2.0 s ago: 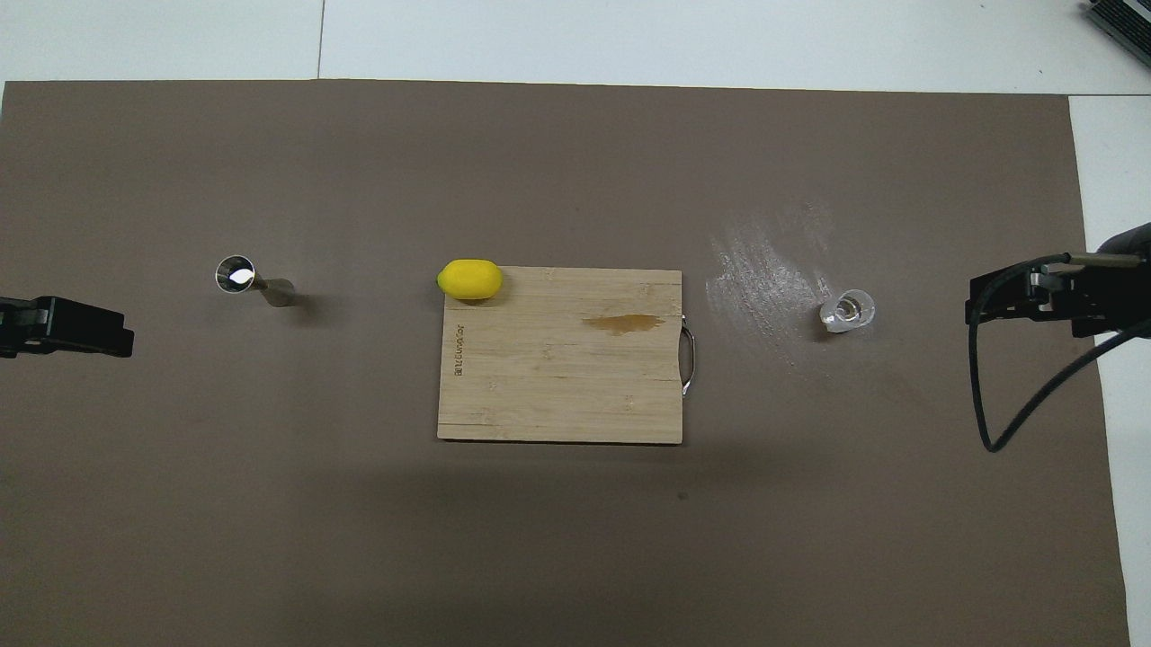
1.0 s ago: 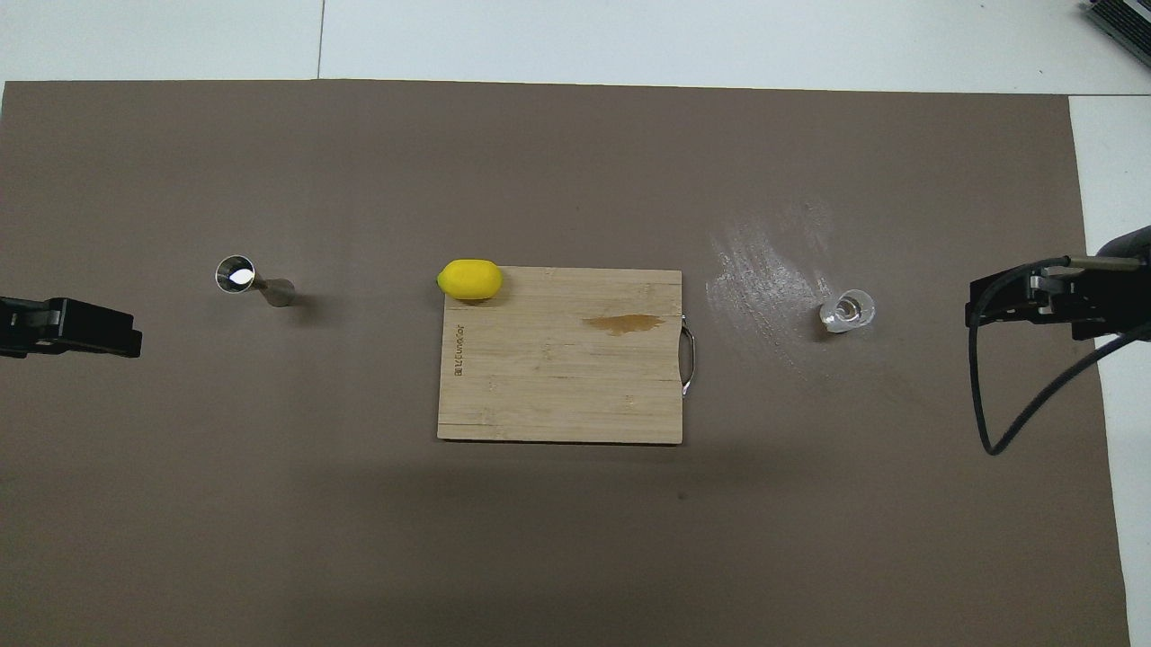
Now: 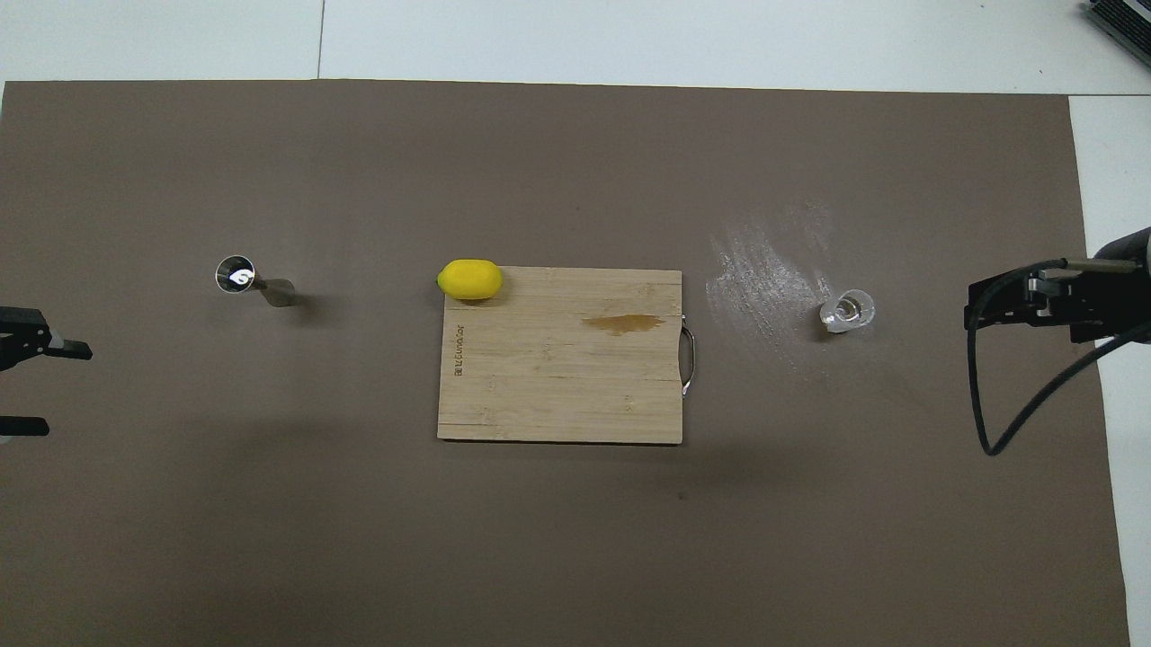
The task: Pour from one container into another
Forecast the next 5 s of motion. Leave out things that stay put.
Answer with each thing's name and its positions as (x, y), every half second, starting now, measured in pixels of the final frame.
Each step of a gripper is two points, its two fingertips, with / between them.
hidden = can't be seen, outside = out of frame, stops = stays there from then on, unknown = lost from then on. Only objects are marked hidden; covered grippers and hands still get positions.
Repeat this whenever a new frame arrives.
metal jigger: (254, 282) (254, 282) (254, 282) (254, 282) (254, 282) (254, 282) (254, 282) (254, 282) (254, 282) (255, 278) (281, 262)
robot's left gripper: (81, 352)/(42, 423) (134, 322)/(152, 396) (124, 314)/(170, 367) (176, 289)/(228, 329) (190, 283)/(244, 318) (206, 271)/(261, 305) (200, 265)/(256, 295) (207, 258)/(260, 286) (215, 259)/(257, 280) (223, 260)/(254, 276) (241, 236)/(274, 255)

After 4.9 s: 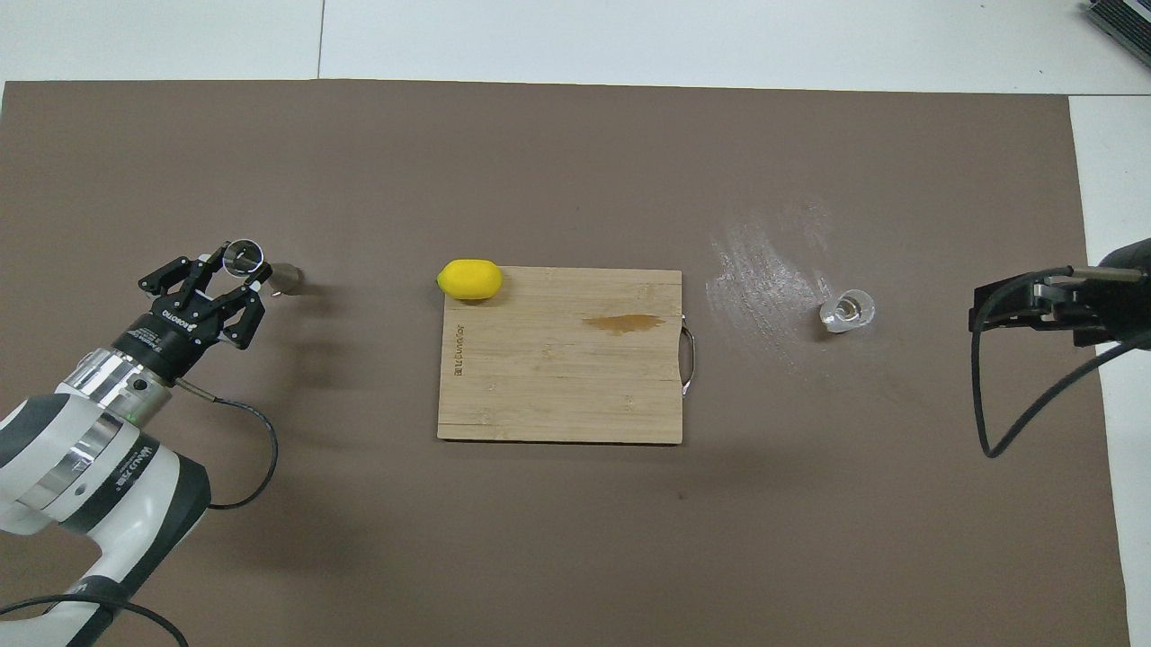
metal jigger: (261, 268) (360, 240) (475, 253) (562, 300) (586, 302) (592, 298) (598, 302) (613, 320) (617, 330) stops
robot's left gripper: (231, 244)/(263, 262) (321, 210)/(352, 231) (459, 223)/(490, 249) (550, 275)/(578, 304) (574, 276)/(602, 305) (580, 264)/(604, 297) (588, 264)/(609, 302) (609, 298)/(628, 333) (613, 305)/(631, 339) (616, 307)/(633, 341) (600, 296)/(632, 358)
robot's right gripper: (1075, 333)/(977, 320) (1075, 331)/(976, 319) (1076, 336)/(978, 312) (1042, 362)/(969, 294) (997, 359)/(960, 276) (940, 337)/(919, 264) (908, 331)/(892, 266) (880, 338)/(866, 278) (858, 350)/(846, 291) (848, 351)/(835, 293) (840, 338)/(832, 306)

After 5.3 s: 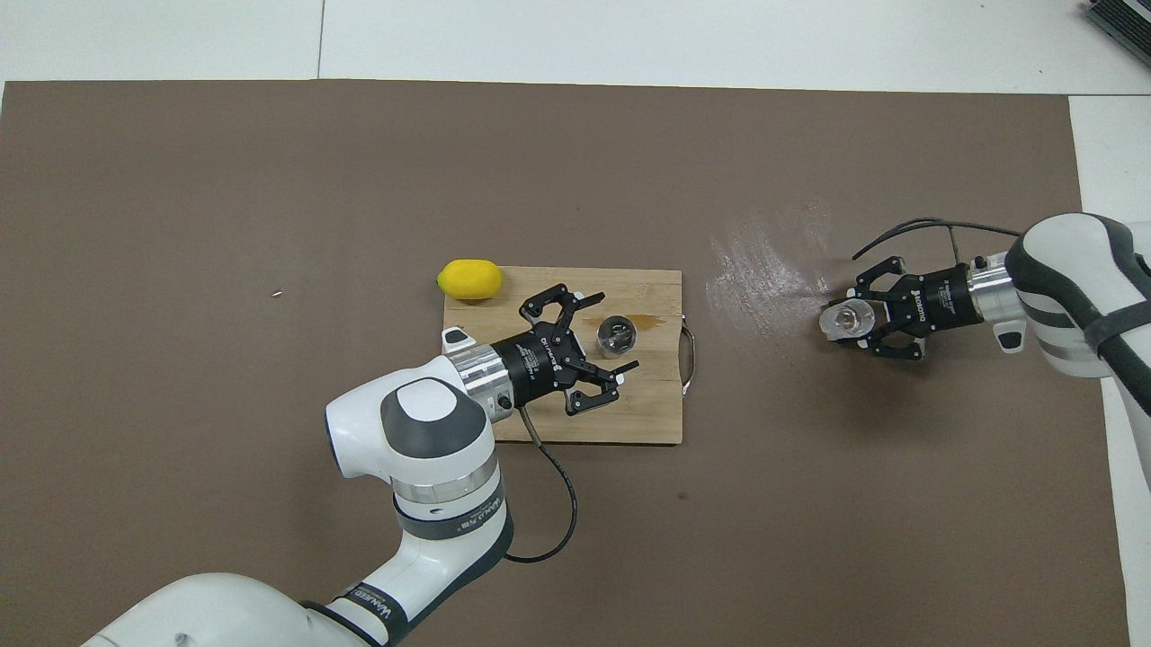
small clear glass: (847, 320) (811, 305) (744, 294) (700, 289) (672, 298) (658, 306) (647, 311) (644, 314) (633, 322) stops
robot's left gripper: (602, 294)/(634, 356) (595, 262)/(632, 328) (492, 204)/(535, 276) (426, 211)/(430, 290) (355, 220)/(310, 277) (256, 265)/(171, 285) (176, 312)/(72, 310) (142, 311)/(36, 310) stops
robot's right gripper: (839, 337)/(831, 305) (805, 324)/(796, 291) (744, 316)/(735, 280) (702, 312)/(692, 276) (682, 318)/(670, 282) (671, 323)/(656, 289) (673, 321)/(655, 288) (675, 319)/(654, 287) (667, 319)/(644, 288) stops

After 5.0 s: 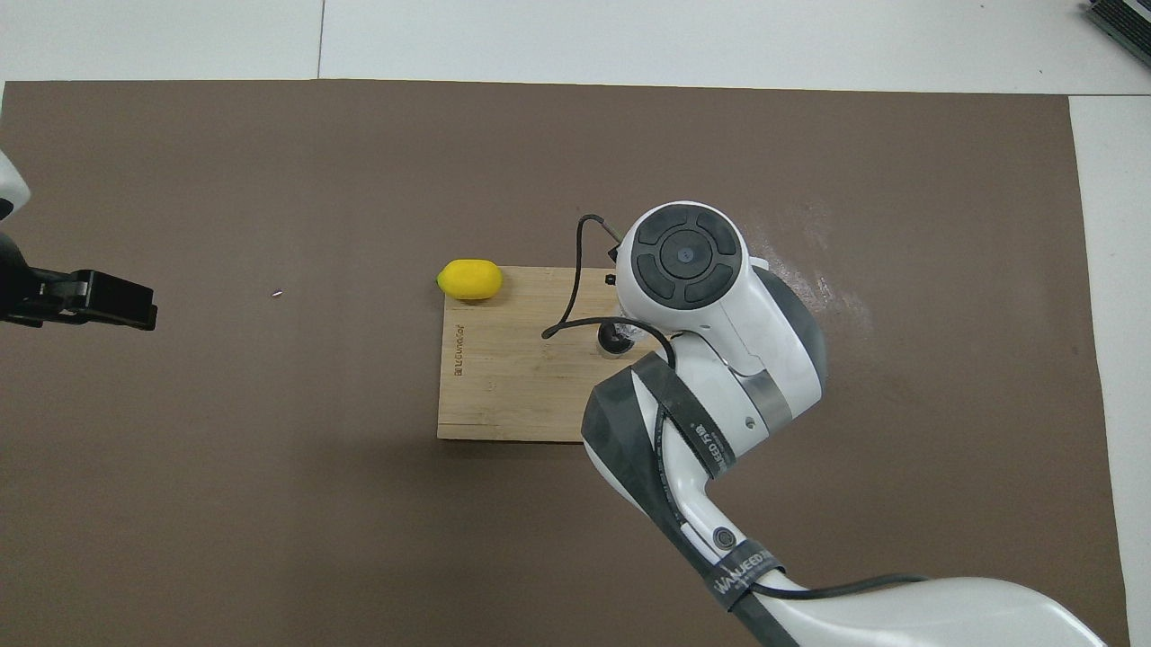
small clear glass: (631, 323) (631, 323) (629, 322) (632, 321) (660, 303) (731, 297) (809, 307) (831, 315) stops
robot's right gripper: (666, 318)/(642, 288) (669, 316)/(644, 286) (668, 316)/(644, 286) (661, 322)/(639, 290) (676, 317)/(660, 283) (736, 317)/(729, 283) (810, 326)/(806, 293) (823, 335)/(817, 303) (828, 337)/(821, 295) (869, 350)/(852, 292) (918, 327)/(878, 276)

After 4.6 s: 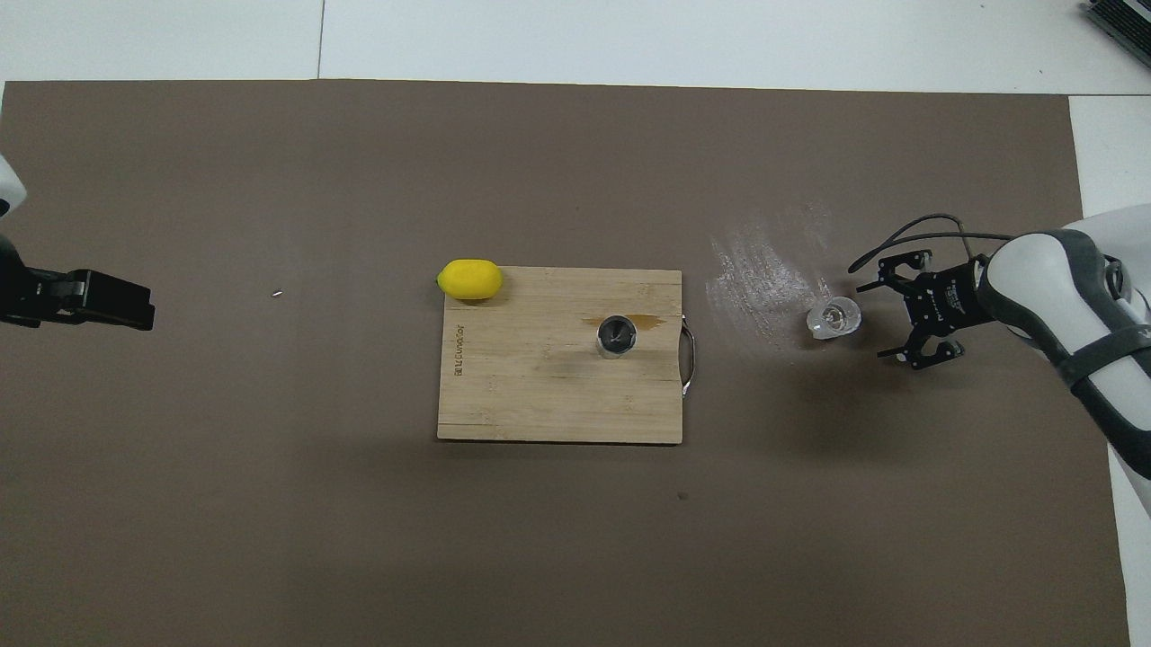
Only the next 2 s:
robot's right gripper: (883, 349)/(863, 290) (916, 322)/(871, 276) (904, 305)/(834, 293) (1054, 286)/(956, 274) (1063, 302)/(965, 289)

